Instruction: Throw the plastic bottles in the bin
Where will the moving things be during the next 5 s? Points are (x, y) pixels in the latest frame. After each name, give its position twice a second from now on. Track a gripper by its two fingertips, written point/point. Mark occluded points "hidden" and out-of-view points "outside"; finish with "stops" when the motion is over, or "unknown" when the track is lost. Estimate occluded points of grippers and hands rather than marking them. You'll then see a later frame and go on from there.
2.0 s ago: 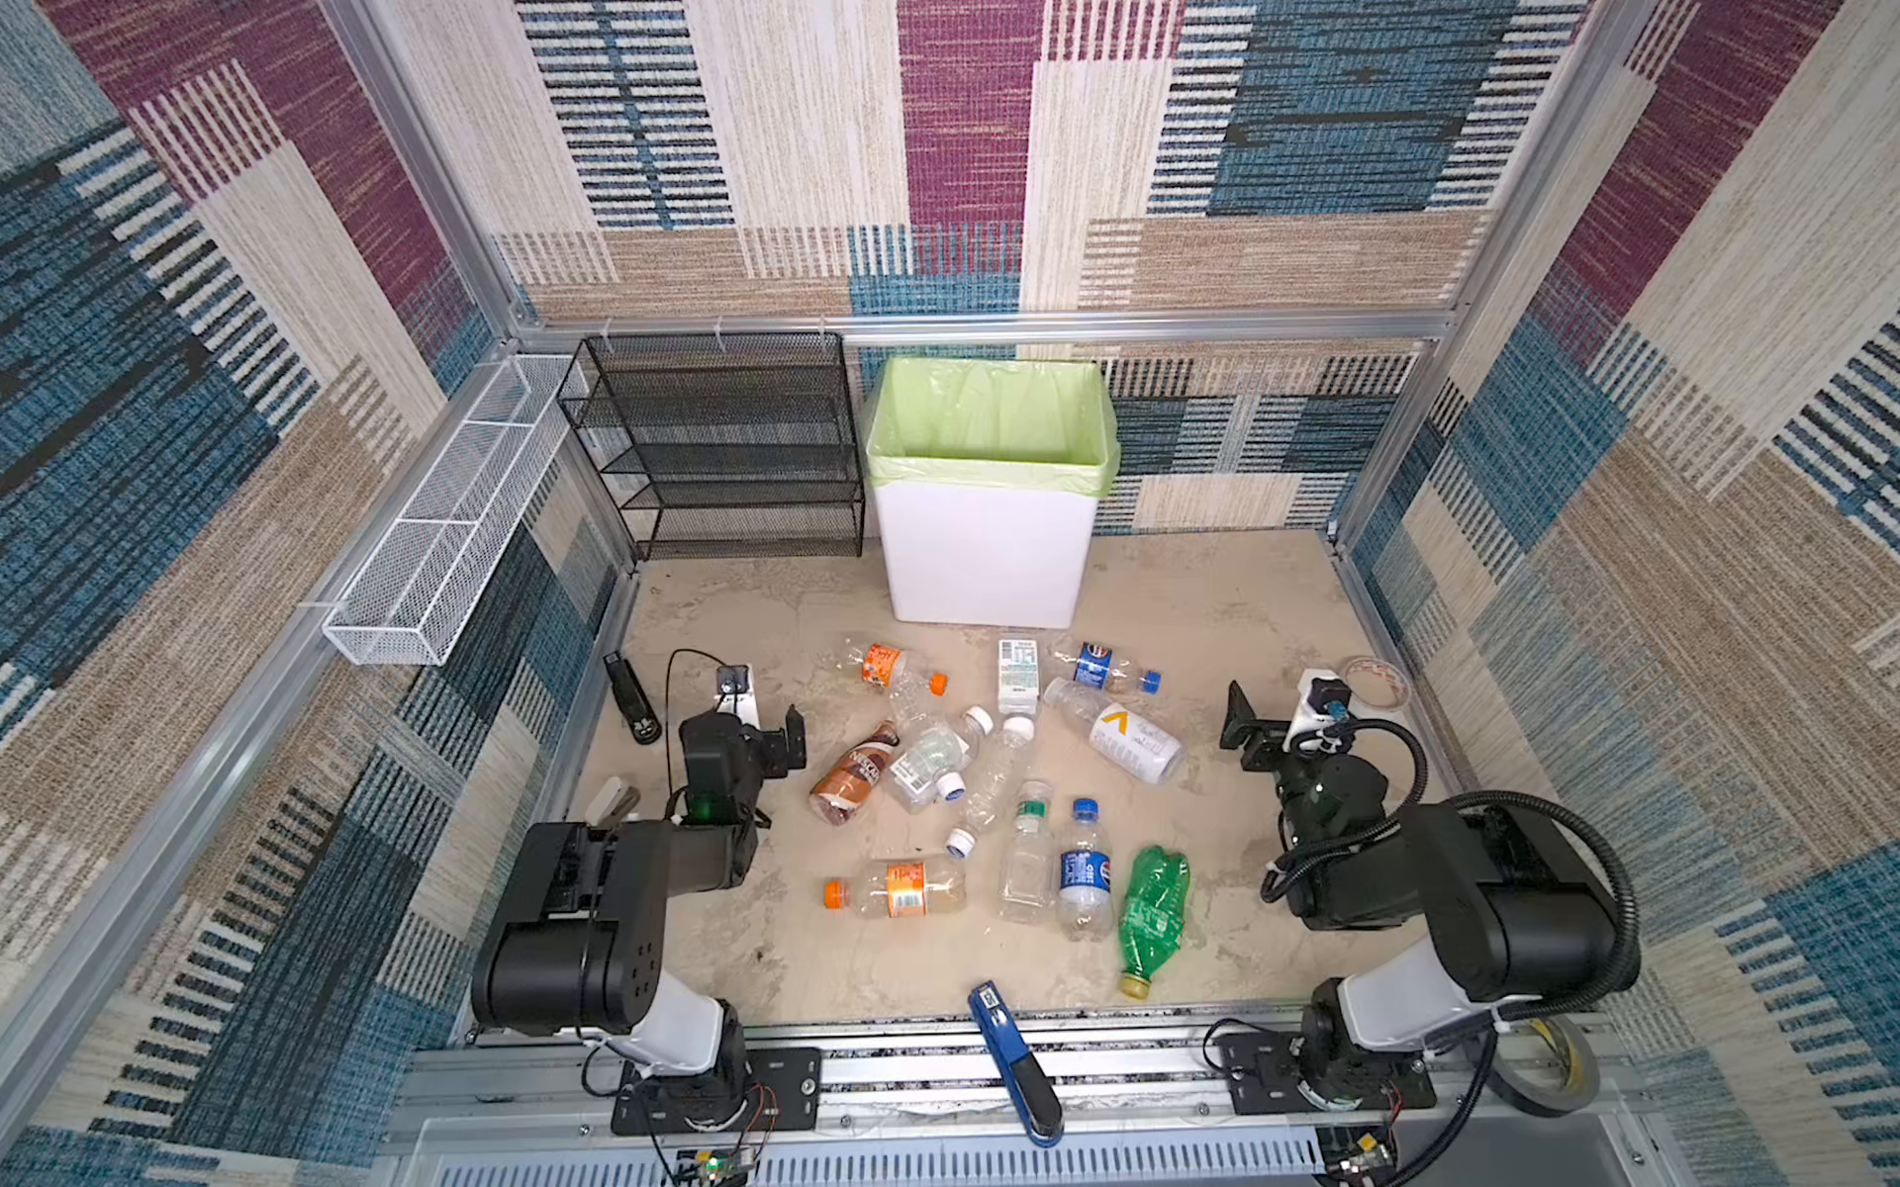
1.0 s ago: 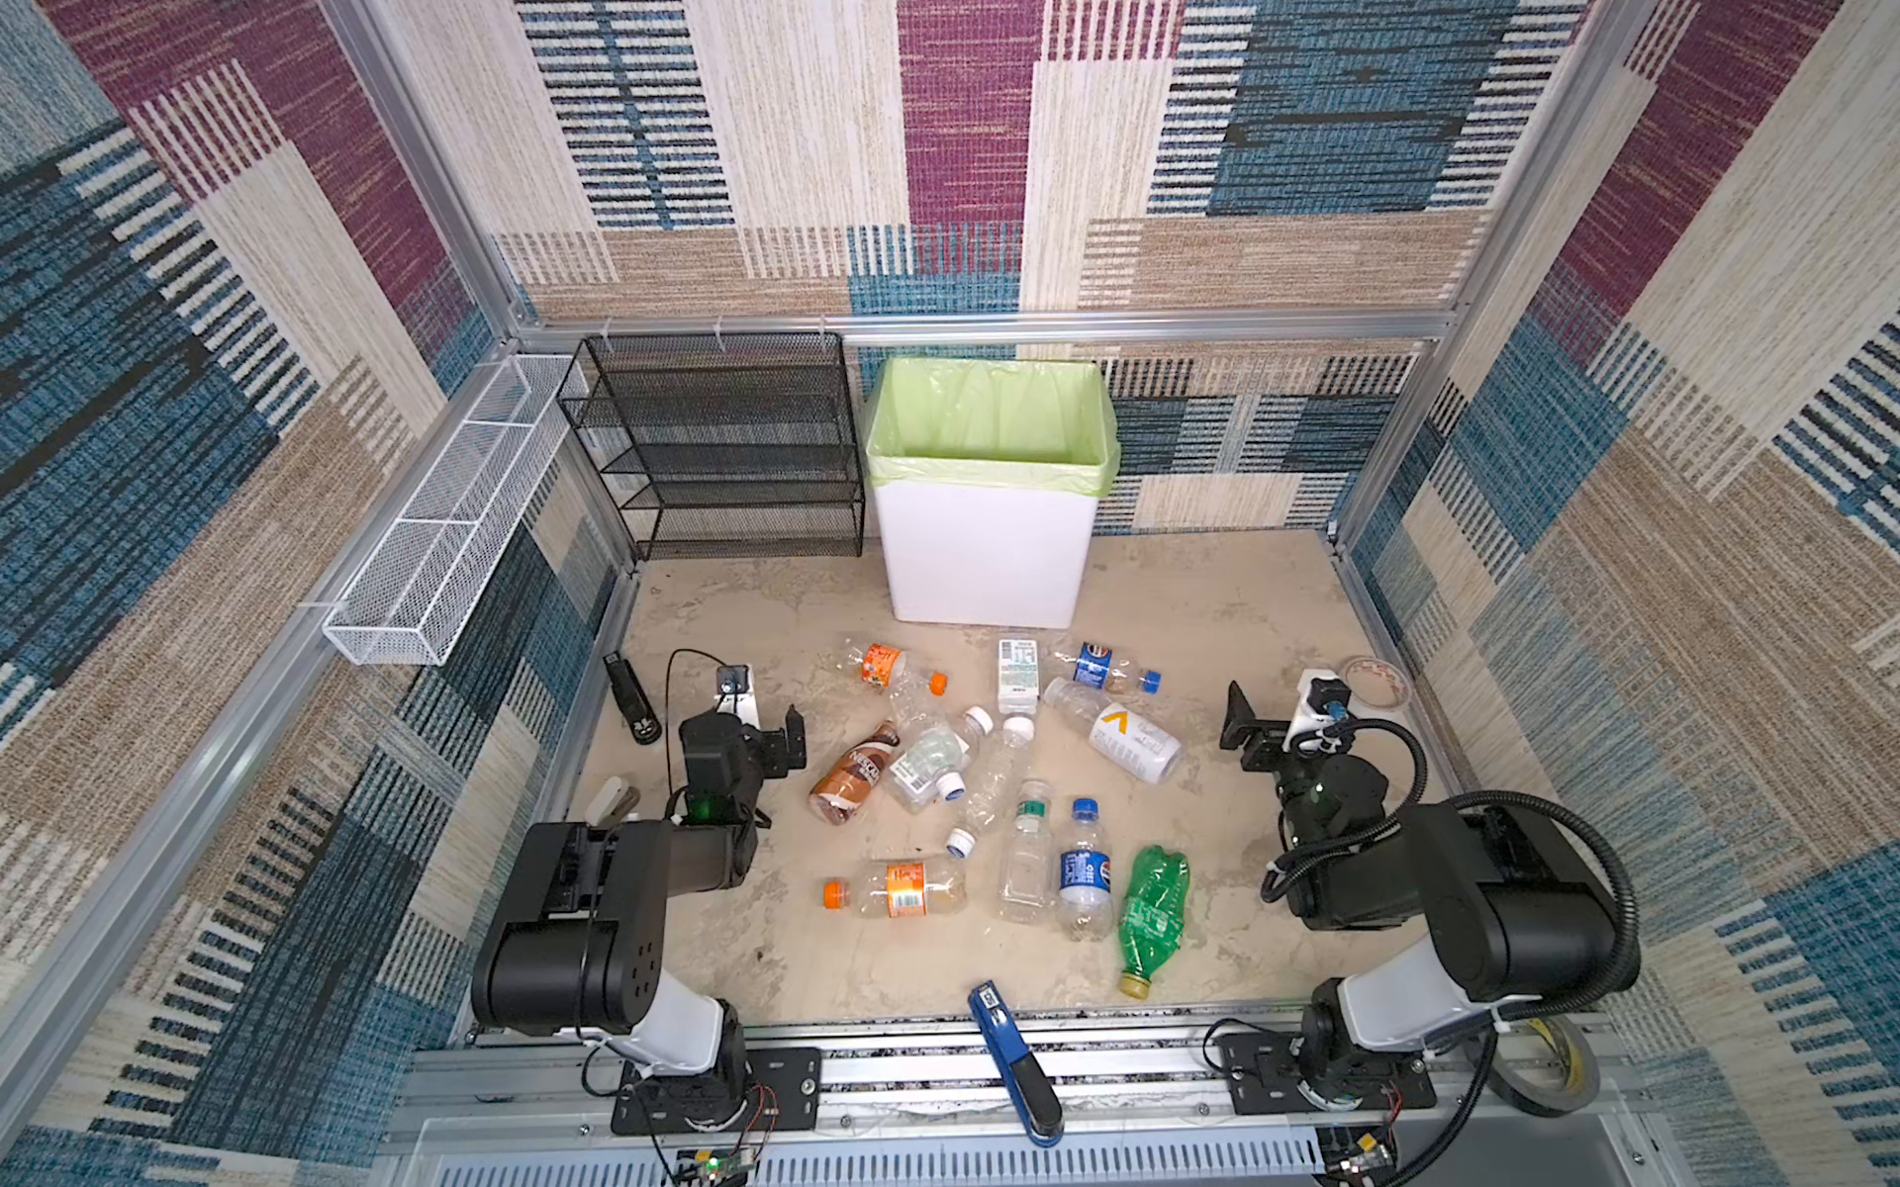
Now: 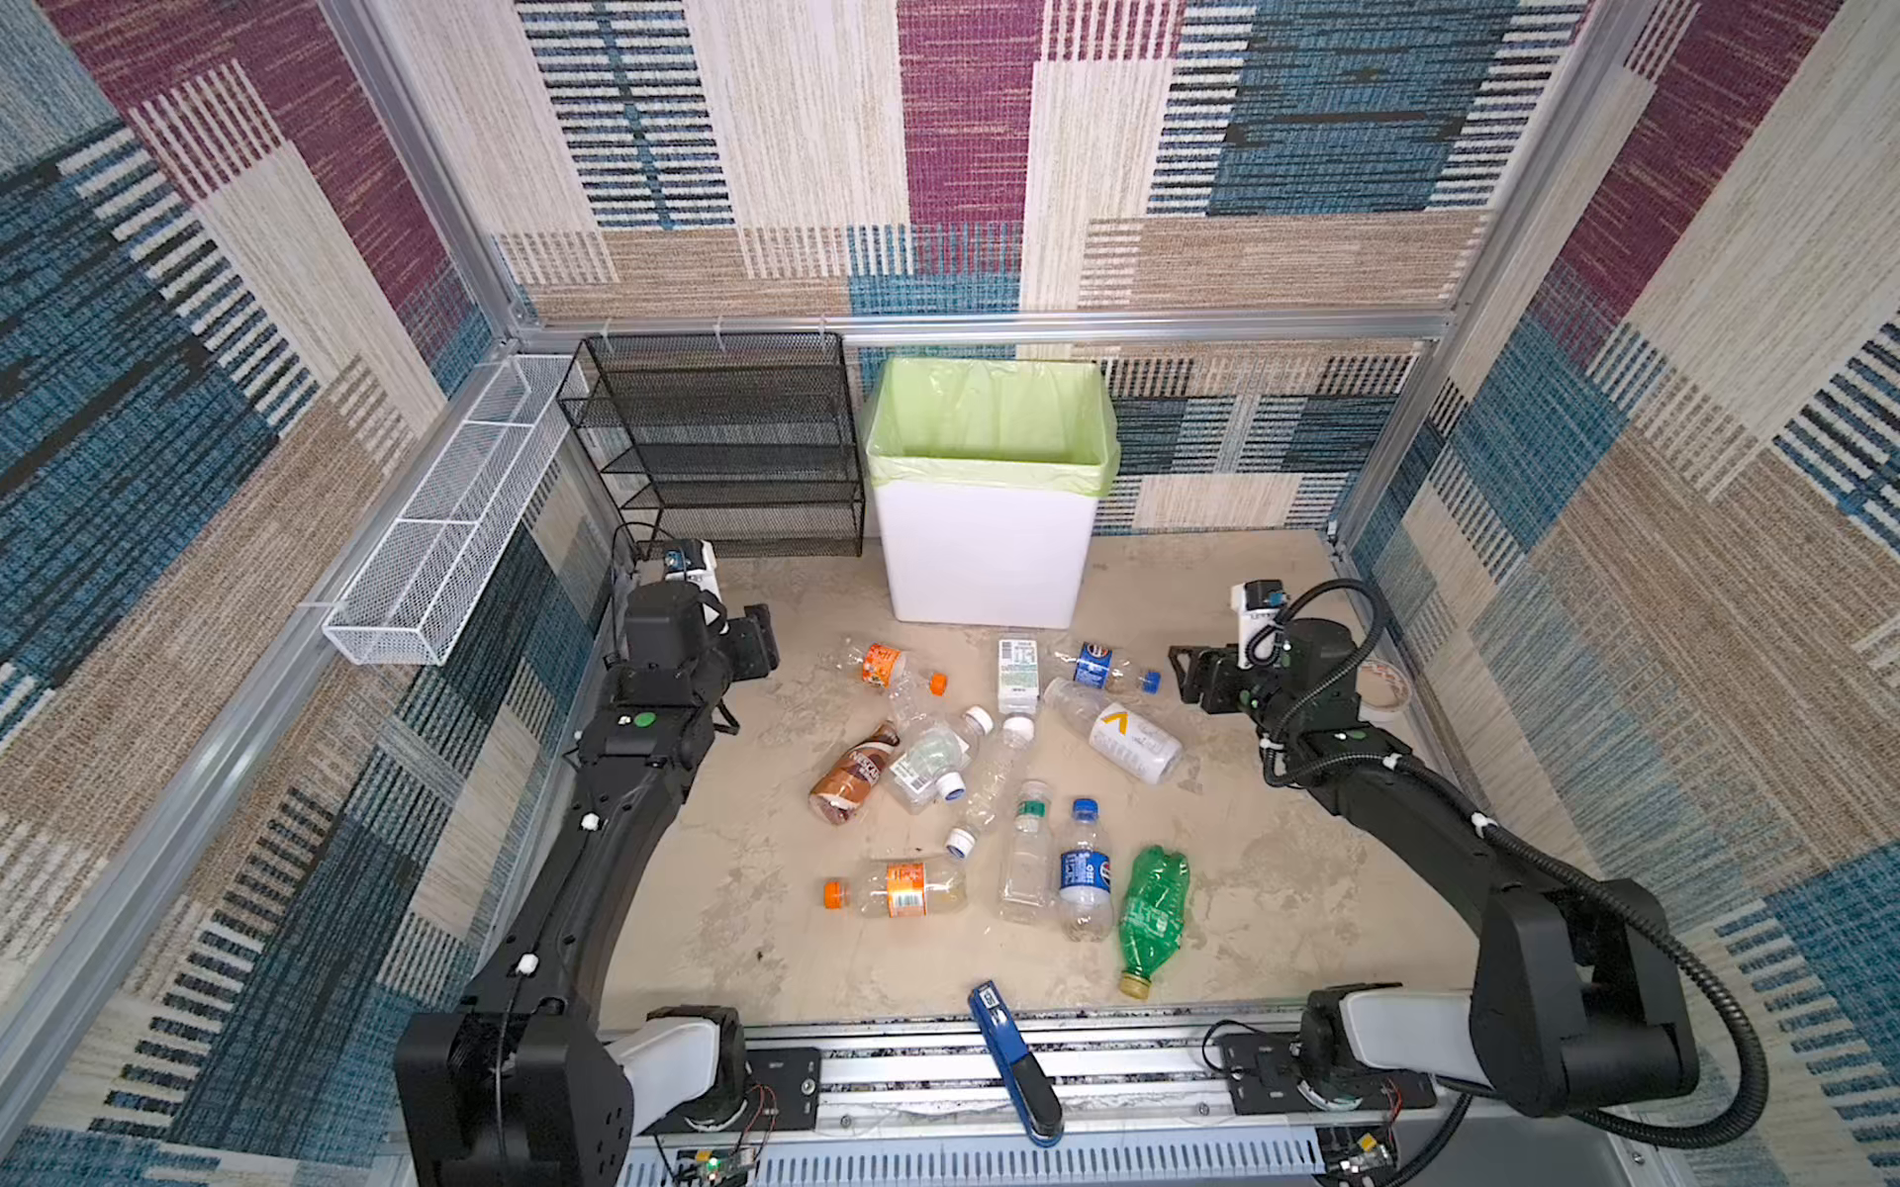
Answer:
clear bottle with white and yellow label: (1122, 733) (1122, 733) (1116, 736) (1116, 734) (1147, 700) (1200, 539) (1098, 279) hidden hidden hidden hidden
left gripper: (763, 605)/(701, 602) (813, 659)/(754, 653) (819, 662)/(760, 656) (819, 662)/(760, 656) (824, 665)/(764, 659) (847, 685)/(787, 679) (879, 709)/(819, 706) (882, 712)/(822, 709) (938, 715)/(888, 715) (944, 729)/(892, 740) (945, 738)/(892, 756)
right gripper: (1173, 650)/(1229, 647) (1122, 733)/(1158, 697) (1096, 751)/(1134, 715) (1095, 745)/(1135, 716) (1122, 710)/(1171, 688) (1170, 567)/(1239, 564) (1069, 315)/(1143, 300) (1110, 368)/(1184, 368) (1184, 593)/(1247, 596) (1183, 610)/(1245, 613) (1180, 616)/(1242, 618)

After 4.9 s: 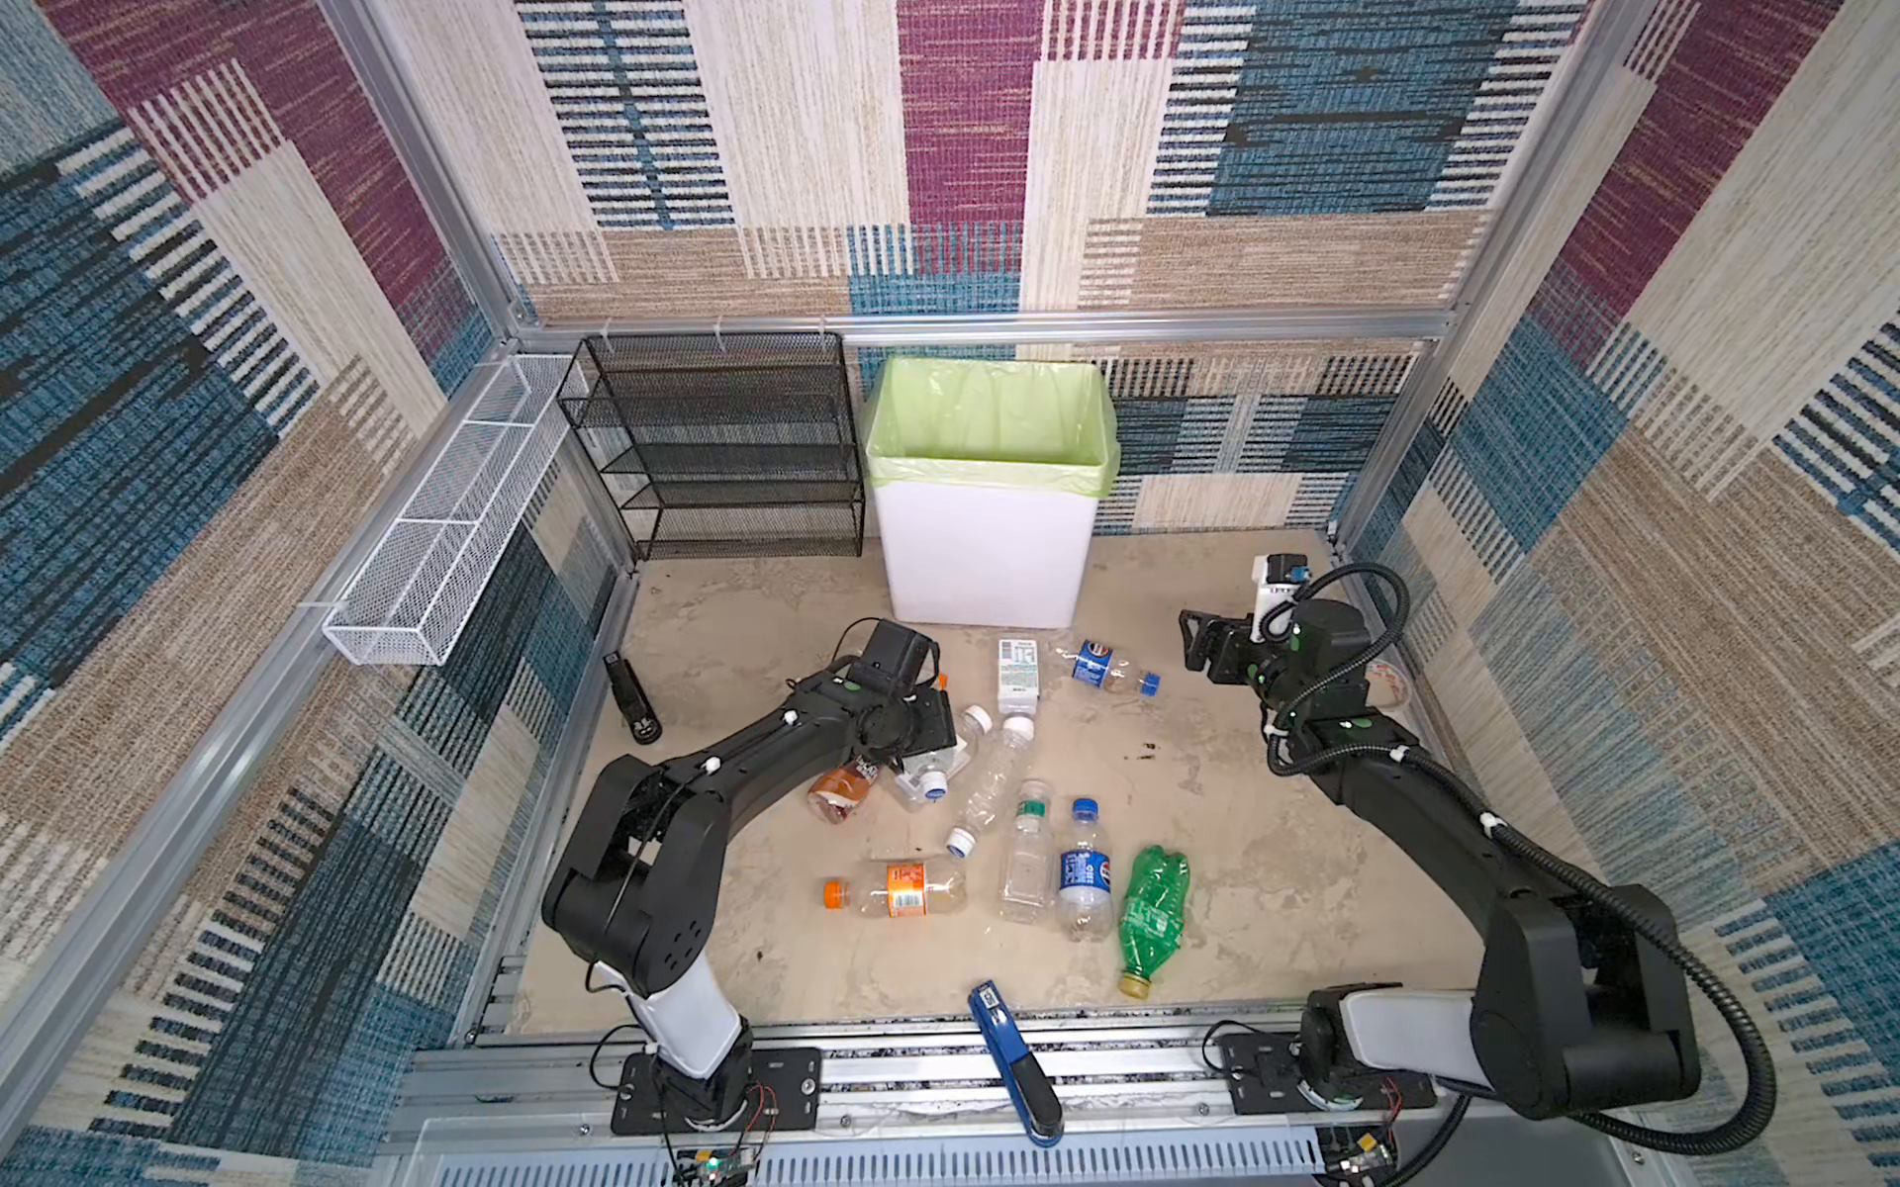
clear unlabelled bottle: (914, 742) (906, 730) (849, 623) (894, 418) hidden hidden hidden hidden hidden hidden hidden
left gripper: (947, 739)/(894, 757) (935, 733)/(885, 751) (882, 644)/(822, 647) (938, 445)/(867, 454) (992, 424)/(929, 421) (945, 400)/(865, 399) (921, 530)/(857, 530) (913, 602)/(870, 599) (926, 588)/(892, 585) (930, 566)/(898, 563) (925, 571)/(895, 568)
right gripper: (1182, 614)/(1244, 617) (1173, 623)/(1232, 623) (1155, 650)/(1211, 647) (1161, 647)/(1220, 647) (1122, 677)/(1182, 671) (1117, 667)/(1172, 658) (1109, 631)/(1162, 625) (1107, 569)/(1151, 563) (1093, 567)/(1137, 556) (1090, 566)/(1132, 553) (1098, 543)/(1136, 533)

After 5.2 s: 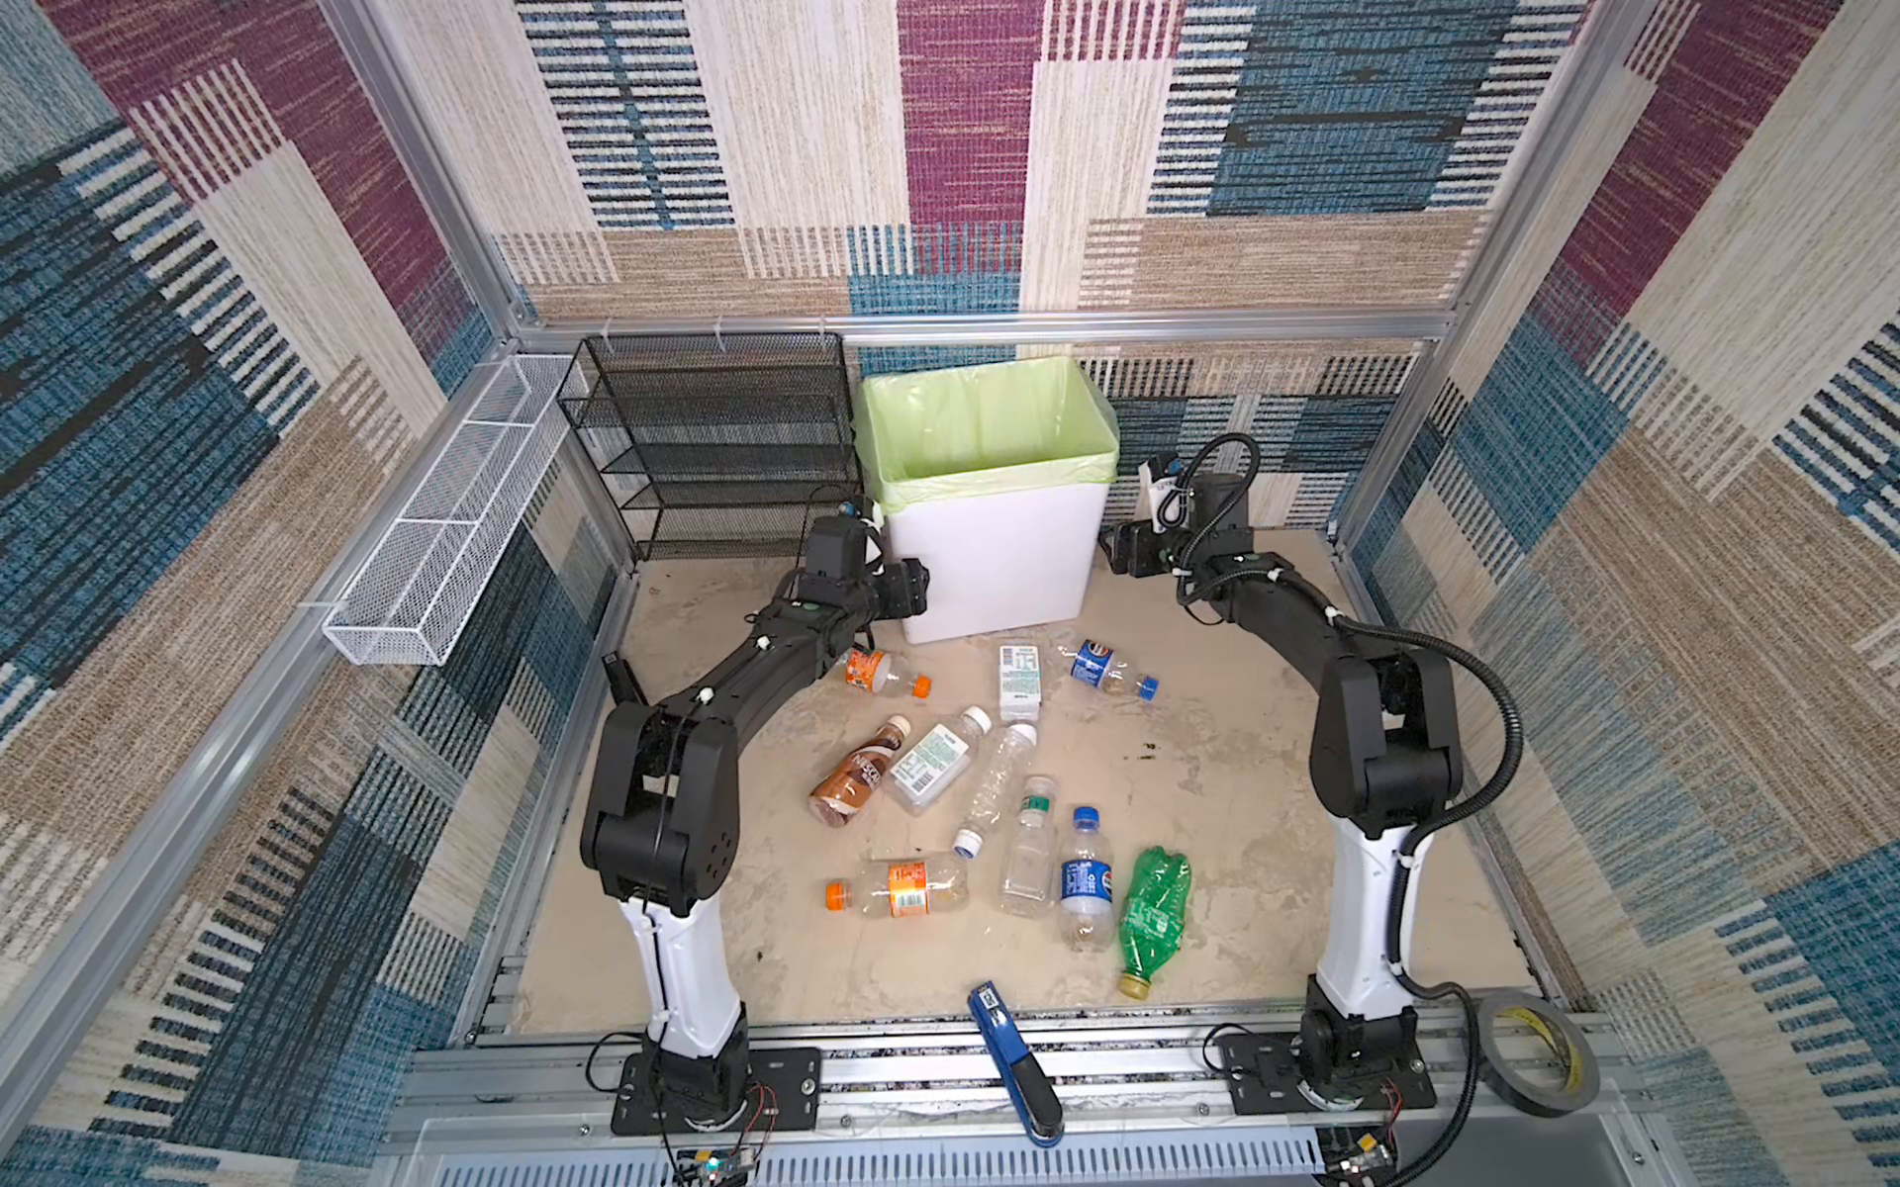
small bottle with blue label and cap: (1101, 668) (1101, 668) (1101, 668) (1103, 668) (1108, 673) (1134, 637) (1268, 569) (1177, 405) (1091, 575) (1173, 764) (1204, 764)
crushed green bottle: (1152, 917) (1152, 917) (1152, 917) (1152, 917) (1152, 917) (1152, 917) (1152, 917) (1152, 917) (1152, 917) (1186, 935) (1208, 947)
left gripper: (923, 573)/(894, 570) (915, 567)/(883, 565) (908, 552)/(873, 552) (861, 613)/(806, 610) (828, 658)/(769, 655) (830, 678)/(767, 675) (840, 677)/(769, 672) (836, 670)/(765, 668) (837, 678)/(772, 678) (856, 689)/(796, 687) (872, 690)/(815, 686)
right gripper: (1101, 534)/(1137, 525) (1092, 583)/(1132, 566) (1113, 647)/(1149, 623) (1098, 668)/(1133, 642) (1095, 685)/(1131, 657) (1122, 656)/(1163, 635) (1235, 596)/(1305, 589) (1147, 434)/(1219, 418) (1079, 393)/(1148, 378) (1157, 561)/(1218, 552) (1190, 693)/(1233, 675)

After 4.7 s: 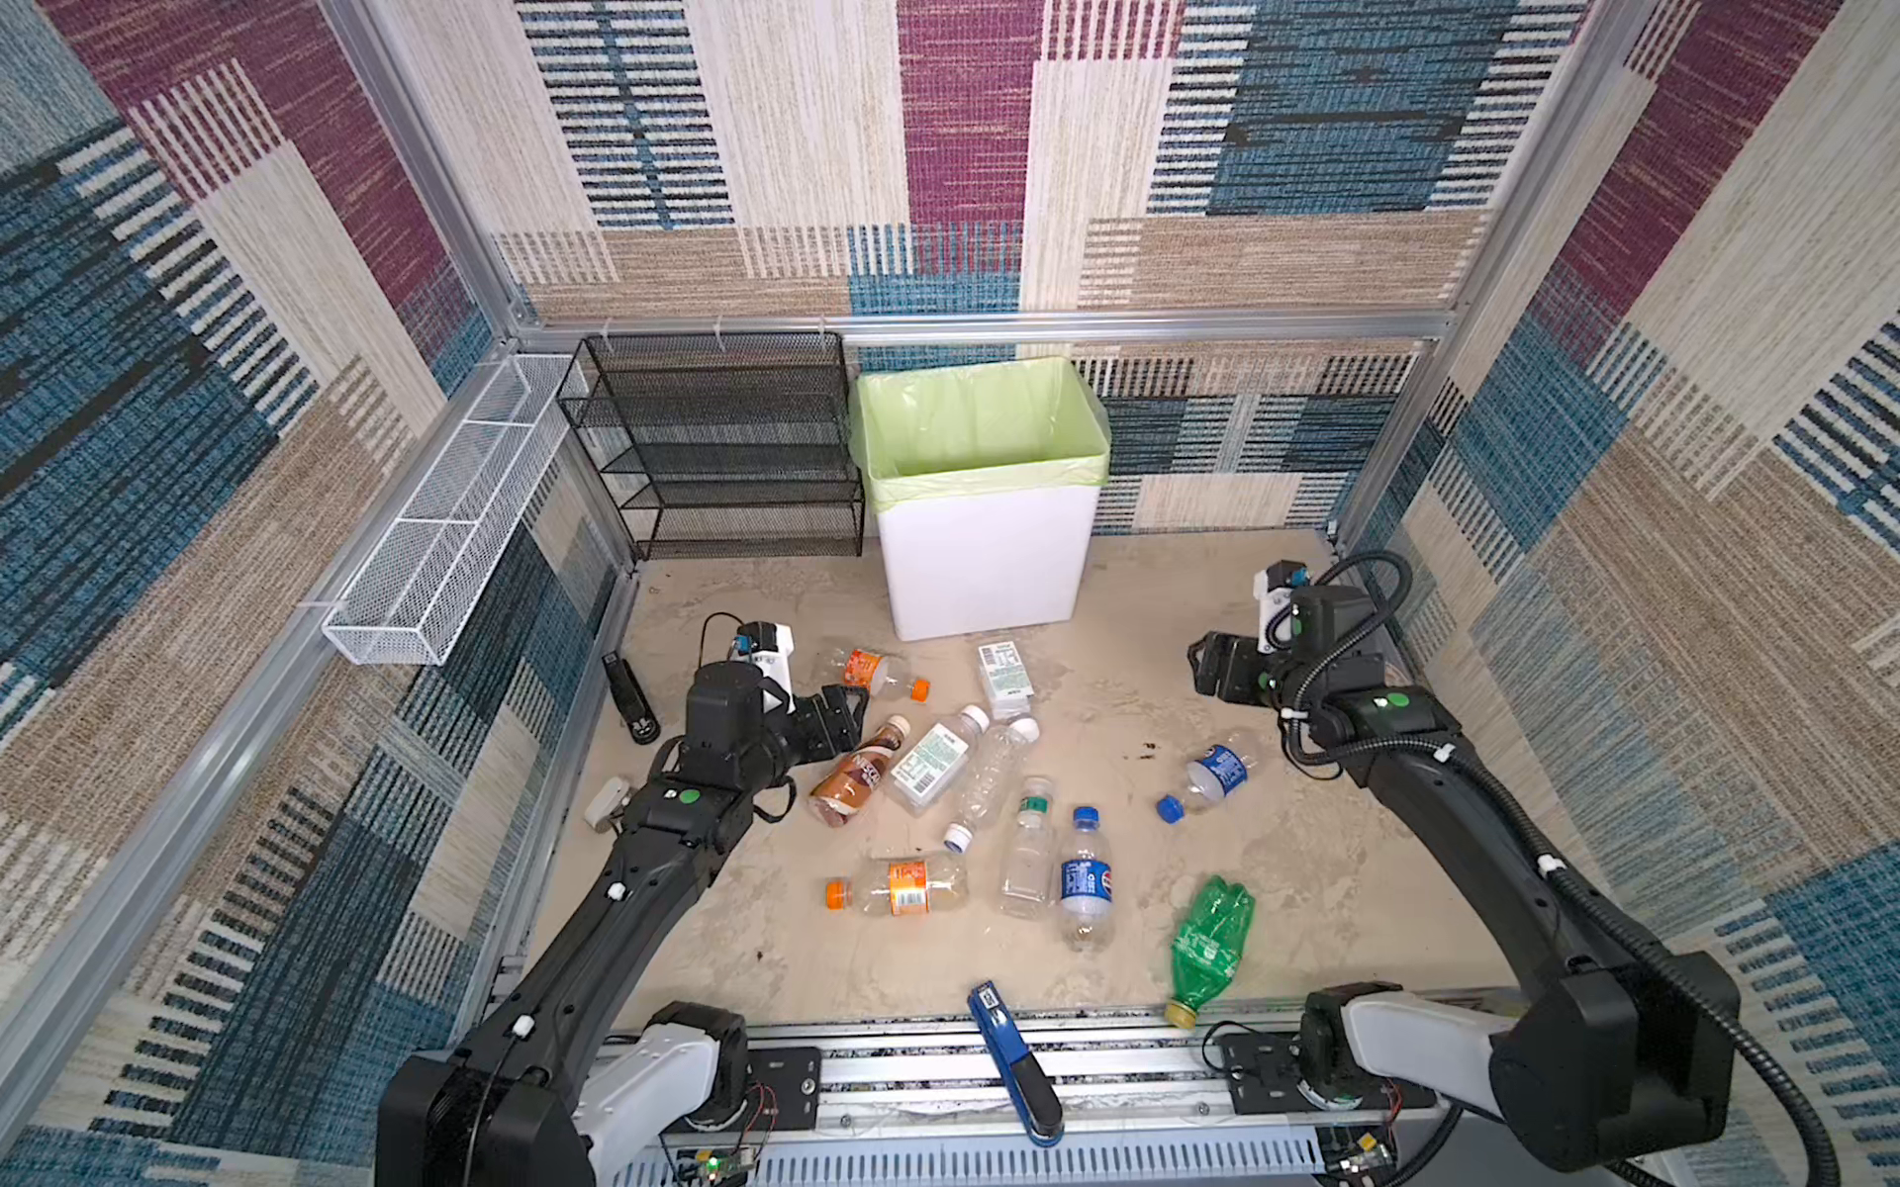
small bottle with blue label and cap: (1214, 775) (1197, 758) (1182, 753) (1186, 748) (1191, 700) (1339, 537) (1033, 383) hidden hidden hidden hidden
right gripper: (1193, 650)/(1247, 641) (1187, 722)/(1224, 698) (1170, 742)/(1205, 719) (1170, 734)/(1208, 718) (1173, 691)/(1214, 677) (1297, 537)/(1381, 555) (1012, 368)/(1063, 365) (1106, 294)/(1181, 269) (1181, 613)/(1247, 610) (1199, 848)/(1250, 828) (1191, 869)/(1241, 861)

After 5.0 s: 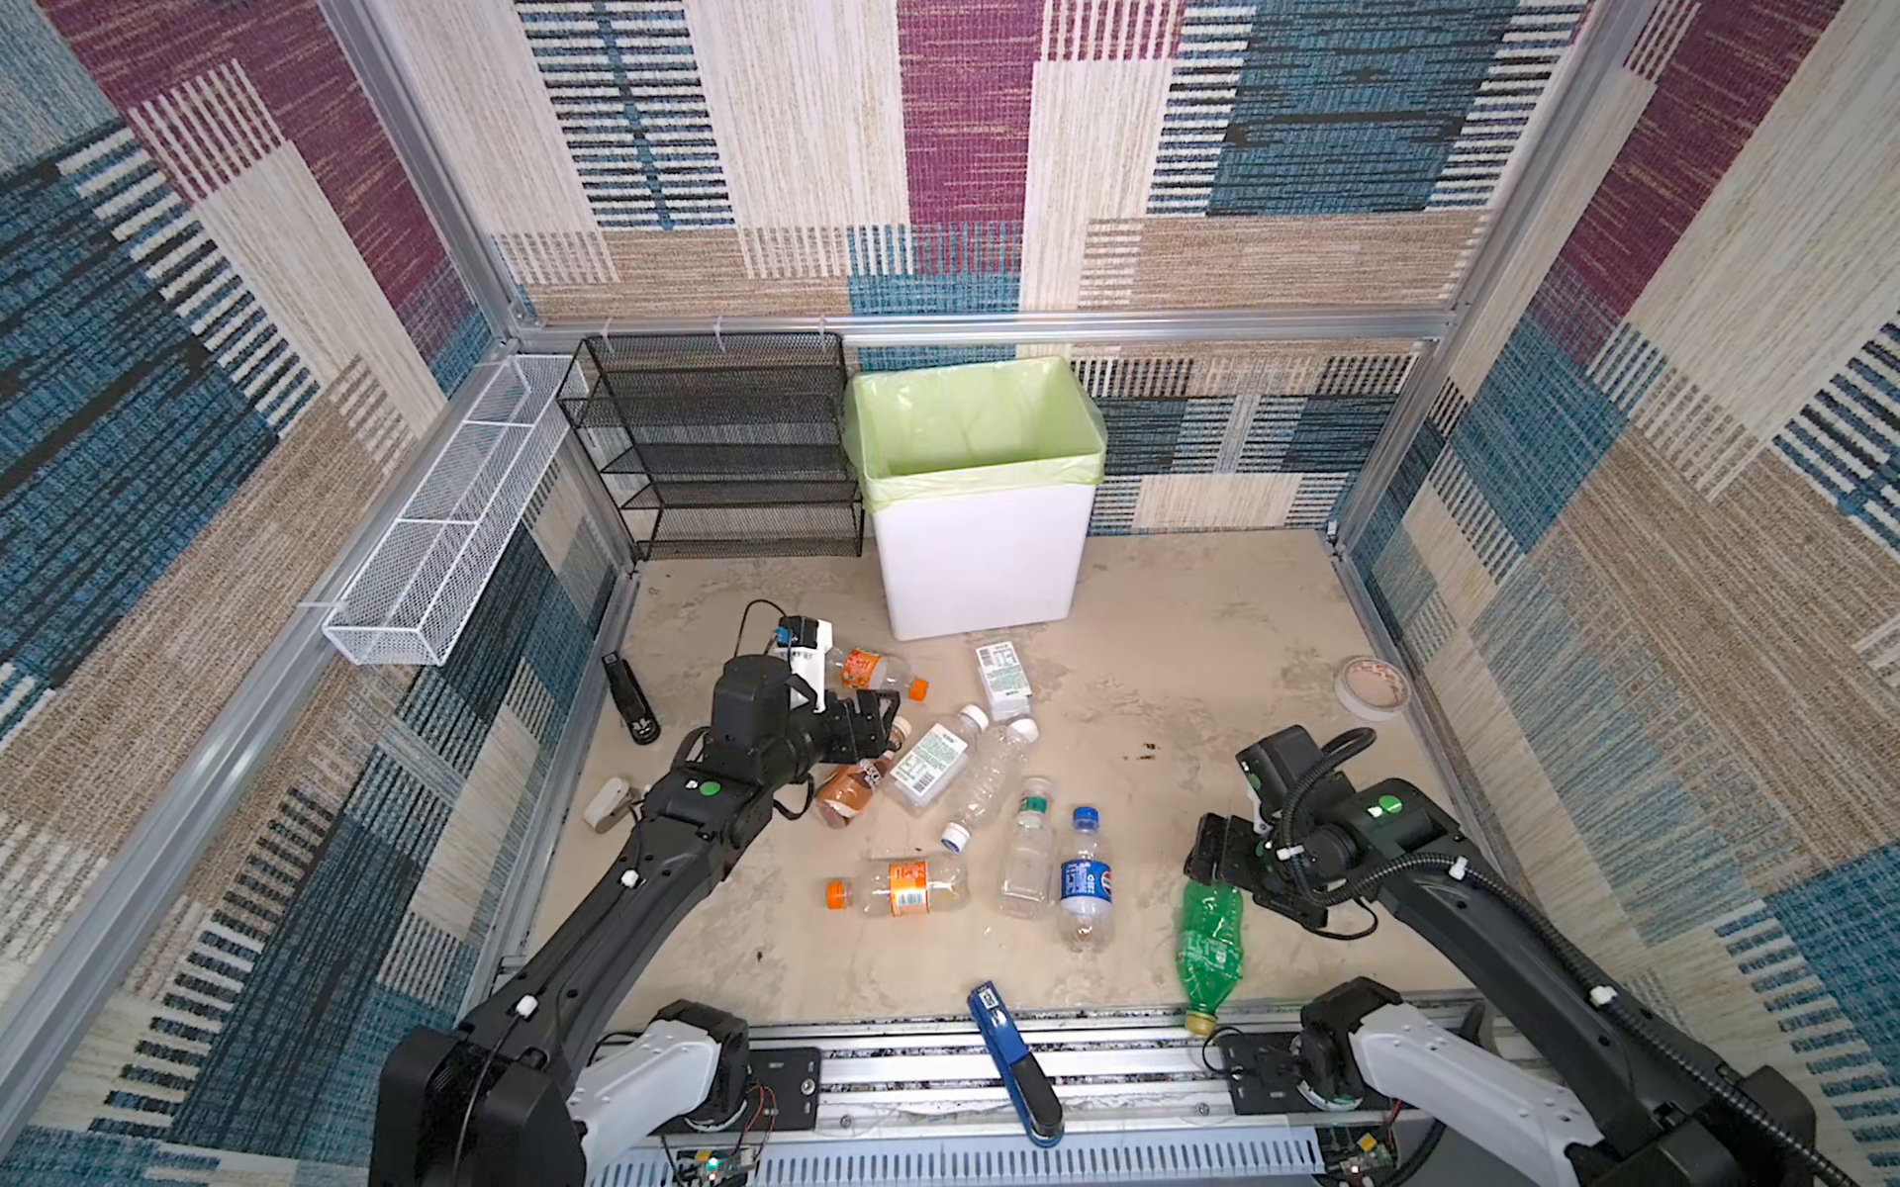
crushed green bottle: (1208, 947) (1208, 947) (1181, 894) (1159, 783) (1148, 712) (1146, 712) (1142, 704) (1147, 695) (1168, 627) (1239, 510) (1125, 387)
right gripper: (1191, 869)/(1241, 861) (1182, 893)/(1235, 890) (1165, 849)/(1214, 850) (1138, 758)/(1186, 757) (1125, 715)/(1171, 708) (1119, 700)/(1167, 694) (1121, 700)/(1165, 690) (1126, 695)/(1169, 685) (1142, 626)/(1194, 620) (1196, 521)/(1278, 518) (1091, 388)/(1164, 366)

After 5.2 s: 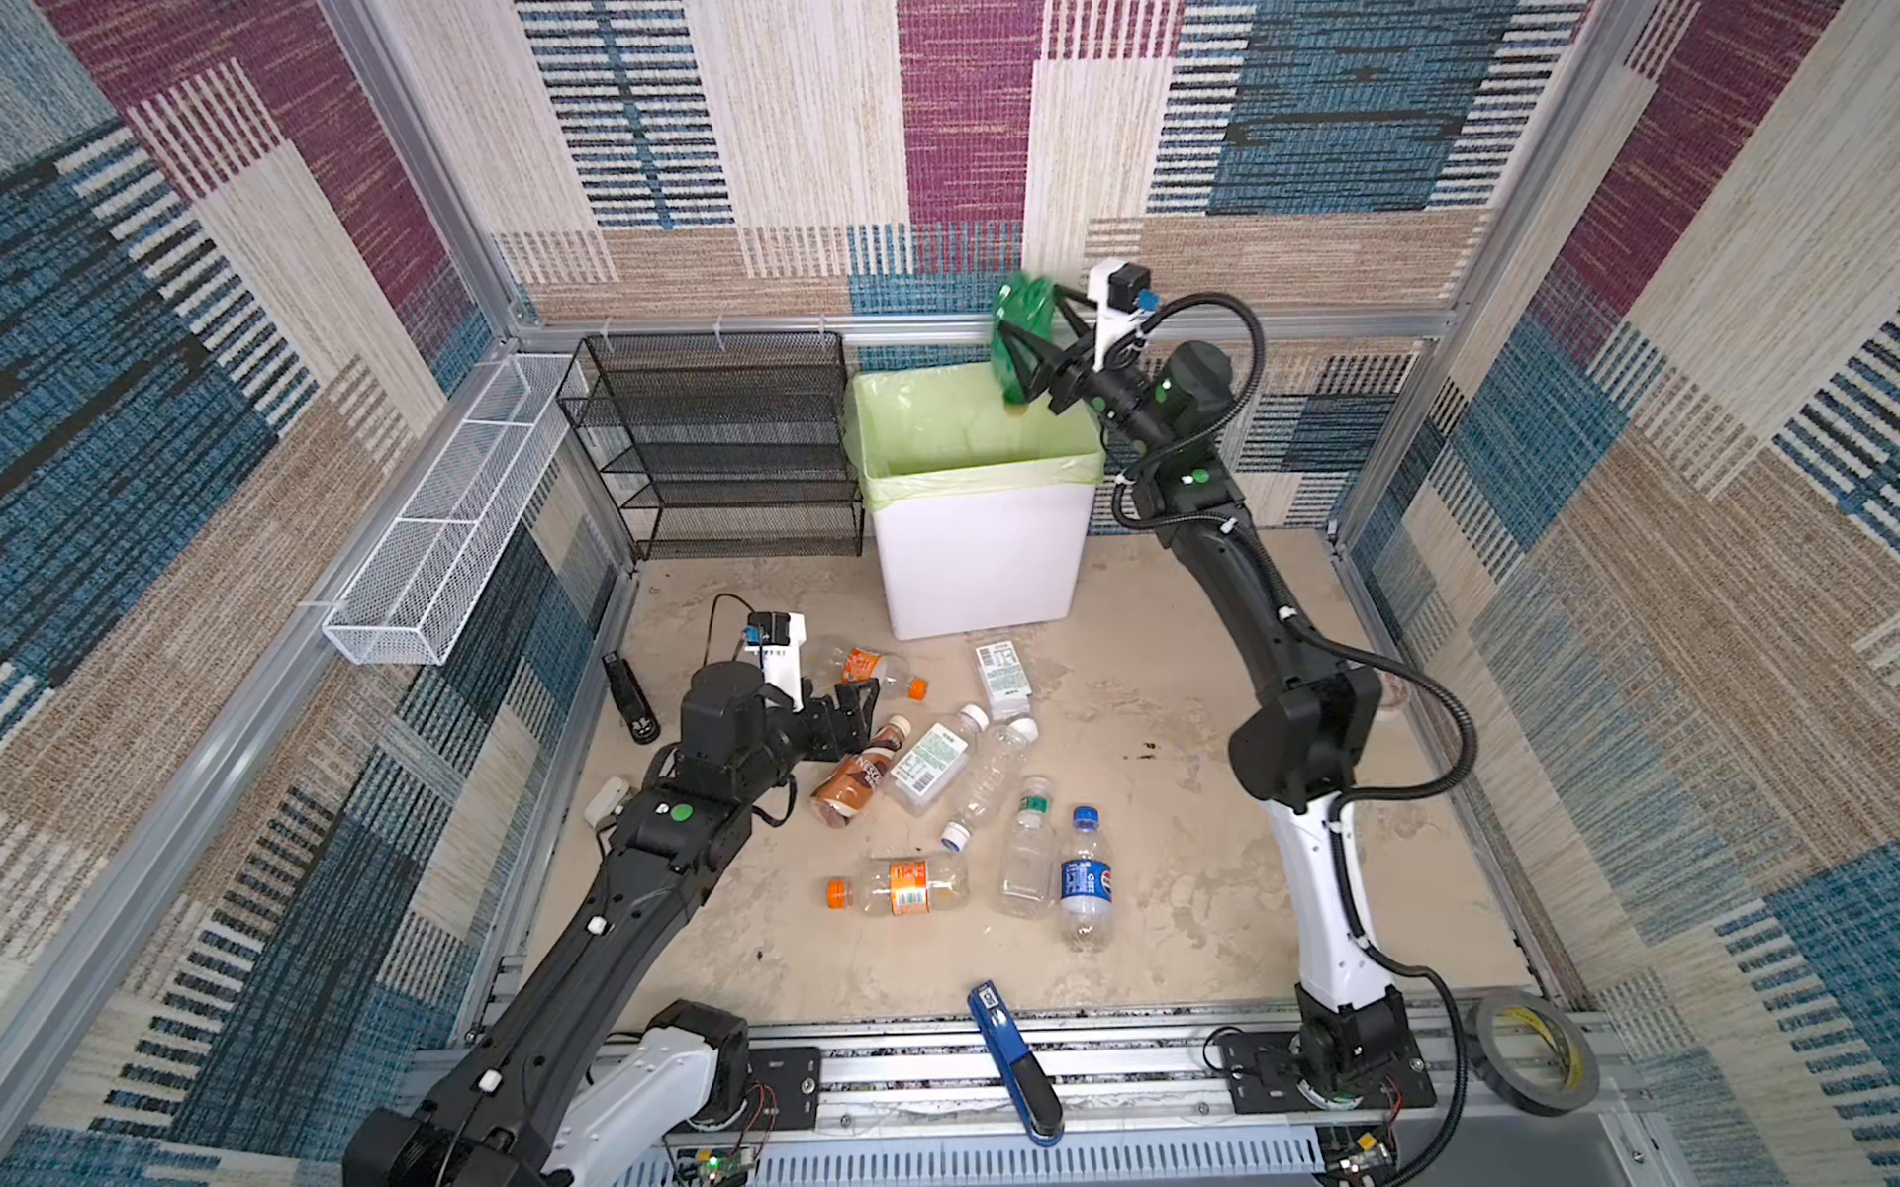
crushed green bottle: (1021, 338) (932, 466) hidden hidden hidden hidden hidden hidden hidden hidden hidden
brown bottle with white cap: (858, 772) (858, 772) (858, 772) (858, 772) (857, 764) (854, 745) (850, 726) (853, 656) (859, 552) (867, 475) hidden
left gripper: (879, 680)/(813, 680) (875, 694)/(813, 693) (881, 723)/(827, 715) (878, 757)/(831, 736) (873, 779)/(833, 748) (867, 767)/(828, 734) (861, 755)/(824, 721) (871, 688)/(822, 653) (894, 582)/(822, 549) (919, 470)/(834, 444) (937, 384)/(849, 375)
right gripper: (1001, 326)/(1057, 291) (1044, 307)/(1119, 267) (1142, 388)/(1227, 358) (1148, 619)/(1210, 607) (1147, 626)/(1209, 615) (1150, 626)/(1213, 617) (1154, 626)/(1216, 619) (1170, 625)/(1235, 621) (1195, 624)/(1265, 623) stops

